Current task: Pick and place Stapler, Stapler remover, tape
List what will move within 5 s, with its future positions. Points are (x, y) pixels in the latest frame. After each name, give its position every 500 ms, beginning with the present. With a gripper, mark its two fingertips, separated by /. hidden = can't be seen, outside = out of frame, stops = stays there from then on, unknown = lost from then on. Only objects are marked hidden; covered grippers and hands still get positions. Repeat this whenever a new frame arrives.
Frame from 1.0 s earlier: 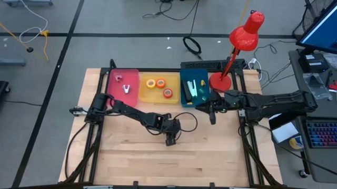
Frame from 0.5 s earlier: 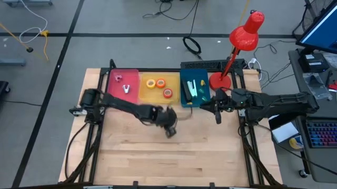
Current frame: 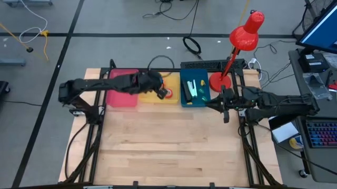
blue tape roll: (159, 86) hidden hidden hidden hidden (157, 94) stops
robot's left gripper: (161, 83)/(162, 83) (160, 89)/(161, 90) (159, 94)/(160, 95) (158, 94)/(161, 98) (155, 87)/(159, 93) (137, 95)/(138, 103) (130, 103)/(129, 110) (128, 104)/(129, 111) (131, 105)/(132, 112) stops
robot's right gripper: (206, 104)/(206, 102) (205, 104)/(205, 102) (205, 104)/(205, 102) (205, 104)/(205, 102) (205, 104)/(205, 103) (212, 105)/(212, 104) (216, 106)/(216, 104) (221, 105)/(220, 103) (211, 111)/(211, 109) stops

